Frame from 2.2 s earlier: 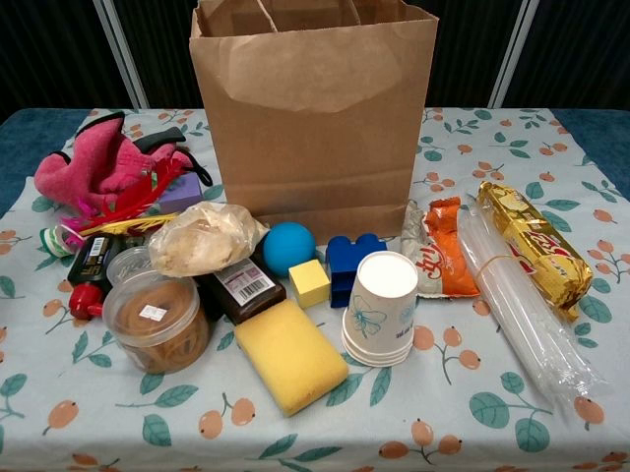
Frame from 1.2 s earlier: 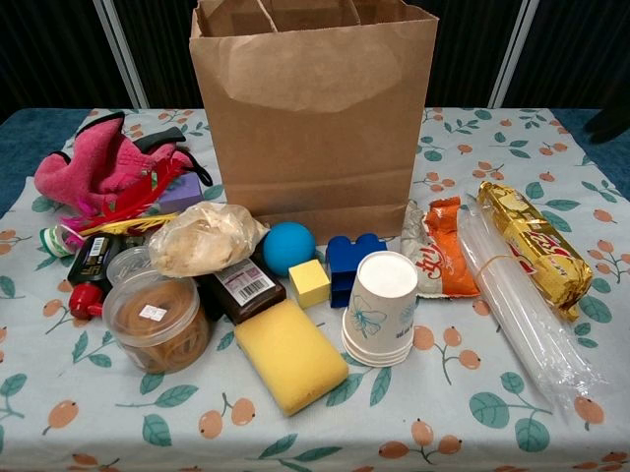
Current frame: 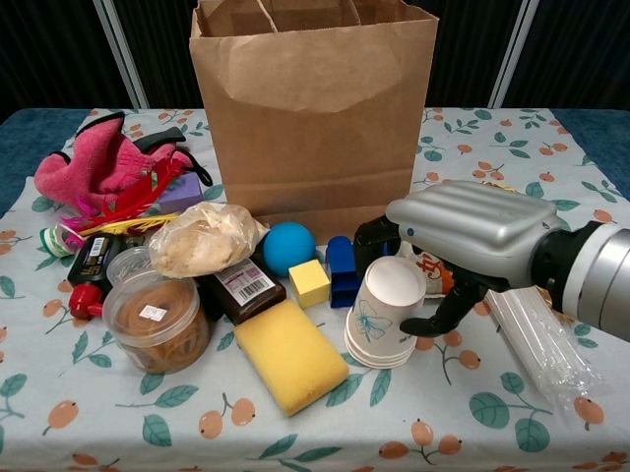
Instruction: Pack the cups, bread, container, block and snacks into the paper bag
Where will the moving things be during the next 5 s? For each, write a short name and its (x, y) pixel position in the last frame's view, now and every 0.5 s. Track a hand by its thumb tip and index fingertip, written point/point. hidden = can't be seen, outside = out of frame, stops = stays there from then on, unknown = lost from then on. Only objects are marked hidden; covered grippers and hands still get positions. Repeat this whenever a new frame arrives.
stack of white paper cups: (385, 312) (353, 214) hidden hidden hidden hidden hidden hidden hidden hidden hidden
bread in clear wrapper: (205, 239) (205, 239) (205, 239) (205, 239) (205, 239) (205, 239) (205, 239) (203, 239) (200, 240) (160, 200) (64, 59)
five-fingered robot hand: (402, 326)/(360, 273) (375, 235)/(328, 166) outside outside outside outside (257, 226)/(100, 74) (247, 260)/(143, 167) (226, 267)/(169, 215) (180, 217)/(135, 164) (71, 83)/(59, 0)

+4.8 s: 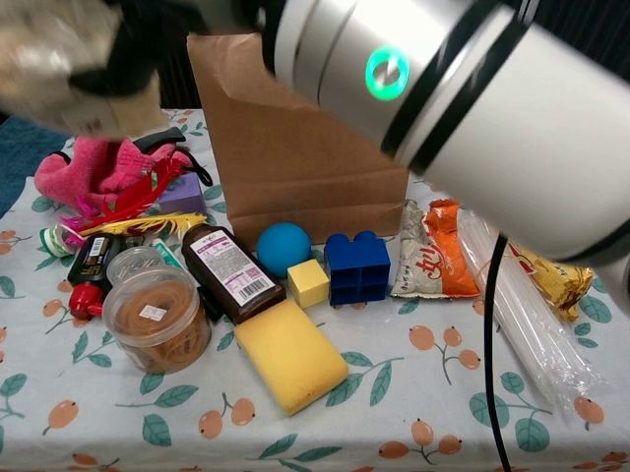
bread in clear wrapper: (64, 59) hidden hidden (330, 5) hidden hidden hidden hidden hidden hidden hidden
clear container of rubber bands: (156, 320) (156, 320) (156, 320) (156, 320) (156, 320) (156, 320) (156, 320) (156, 320) (155, 317) (129, 258) (25, 2)
five-fingered robot hand: (71, 83)/(59, 0) outside outside outside outside outside (191, 245)/(85, 159) (193, 329)/(100, 261) (195, 339)/(109, 276) (183, 327)/(108, 267) outside

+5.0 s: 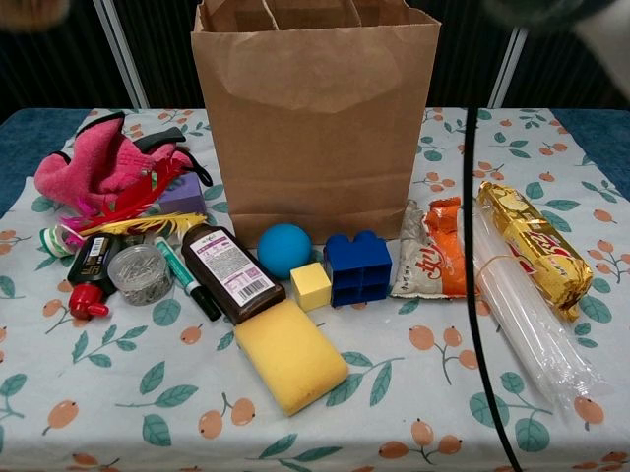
blue toy block: (357, 268) (357, 268) (357, 268) (357, 268) (357, 268) (357, 268) (357, 268) (357, 268) (357, 269) (353, 269) (352, 243)
five-fingered robot hand: outside outside outside outside outside outside (429, 274)/(368, 167) (390, 301)/(341, 209) (371, 303)/(333, 230) (362, 291)/(333, 236) (362, 268)/(332, 207)

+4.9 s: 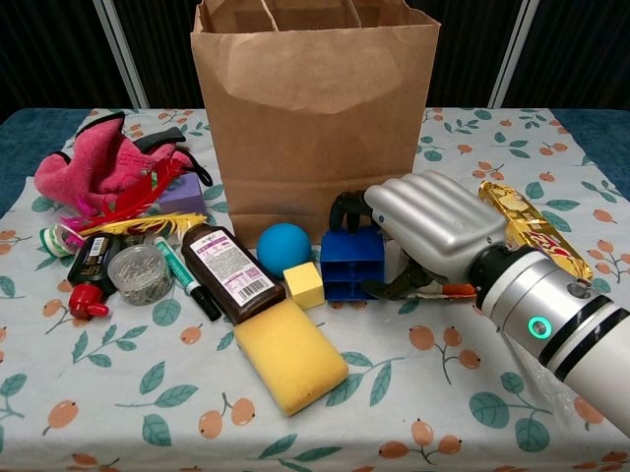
blue toy block: (352, 263) (350, 166) hidden hidden hidden hidden hidden hidden hidden hidden hidden
clear pack of straws: (522, 304) (522, 304) (522, 304) (522, 304) (522, 304) (522, 304) (522, 304) (522, 304) (522, 304) (523, 305) (547, 332)
five-fingered robot hand: (362, 285)/(333, 230) (362, 198)/(329, 115) outside outside outside outside (612, 129)/(615, 34) (489, 192)/(480, 90) (455, 236)/(444, 149) (438, 260)/(428, 196) (437, 244)/(442, 208)

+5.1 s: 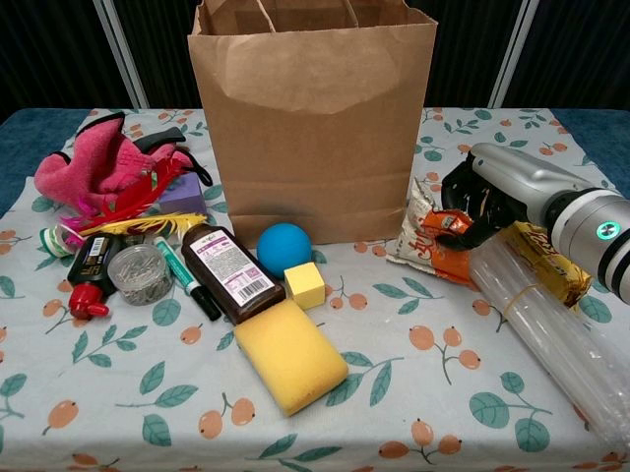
orange and white snack bag: (435, 237) (469, 94) hidden (352, 6) hidden hidden hidden hidden hidden hidden hidden
gold snack pack: (534, 247) (534, 247) (534, 247) (534, 247) (534, 247) (534, 247) (534, 247) (535, 247) (534, 247) (533, 248) (548, 254)
five-fingered robot hand: (437, 239)/(446, 208) (475, 97)/(497, 47) outside outside outside (592, 118)/(527, 5) (587, 207)/(499, 130) (559, 230)/(468, 164) (579, 226)/(477, 166) (579, 235)/(472, 184) (619, 239)/(506, 192)

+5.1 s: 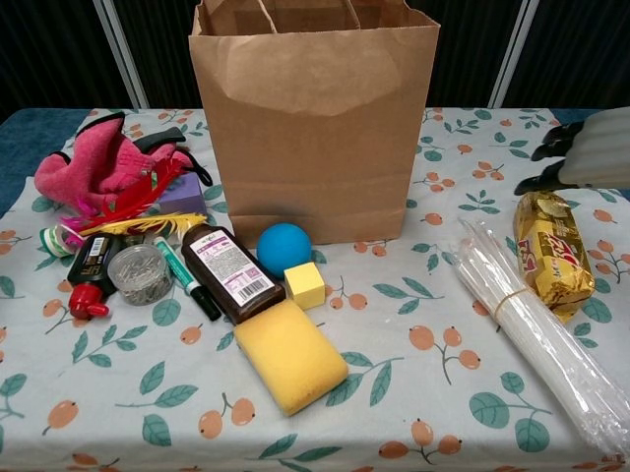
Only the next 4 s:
gold snack pack: (552, 255) (552, 256) (552, 256) (552, 254) (552, 194) (553, 106) hidden hidden (345, 9)
clear pack of straws: (543, 342) (510, 353) (518, 351) stops
five-fingered robot hand: (628, 239)/(516, 193) (628, 221)/(563, 160) (610, 253)/(508, 185) (593, 283)/(499, 232) (588, 221)/(519, 189) (592, 135)/(521, 94) outside outside outside

